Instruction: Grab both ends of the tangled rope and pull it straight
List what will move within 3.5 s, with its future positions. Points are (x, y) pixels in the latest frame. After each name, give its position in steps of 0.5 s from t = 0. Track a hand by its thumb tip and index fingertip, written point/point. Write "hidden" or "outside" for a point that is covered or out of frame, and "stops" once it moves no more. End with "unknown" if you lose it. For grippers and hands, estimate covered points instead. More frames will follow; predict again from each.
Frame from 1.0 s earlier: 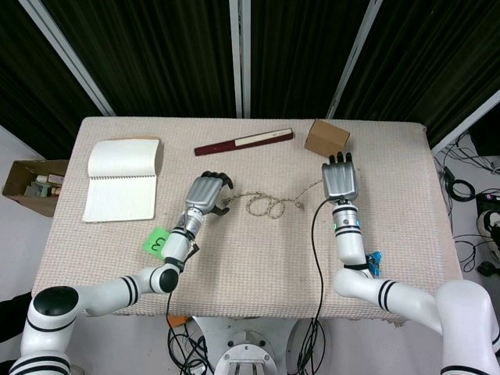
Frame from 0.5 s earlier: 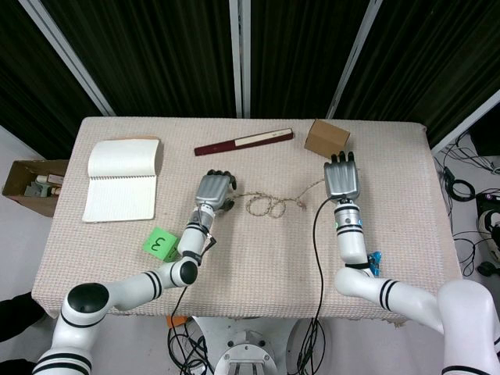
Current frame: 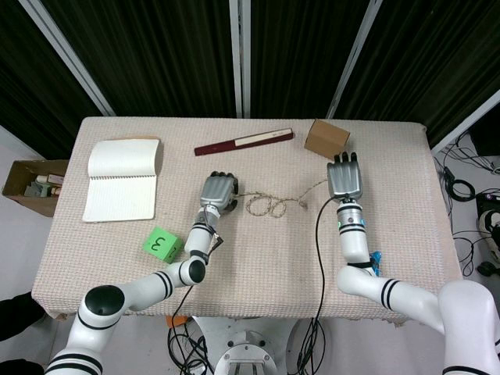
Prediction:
beige twine rope: (277, 201) (277, 201) (275, 201) (271, 201) (265, 201) (259, 202) stops
left robot hand: (236, 201)/(237, 193) (233, 199)/(234, 193) (196, 198)/(197, 193) (155, 200)/(155, 195) (140, 200)/(140, 194) (133, 199)/(132, 194) (127, 200)/(126, 174) (60, 213)/(52, 180)
right robot hand: (331, 173)/(337, 155) (333, 174)/(339, 156) (363, 180)/(370, 161) (392, 192)/(401, 173) (395, 196)/(405, 177) (390, 198)/(398, 179) (387, 208)/(392, 173) (445, 227)/(455, 181)

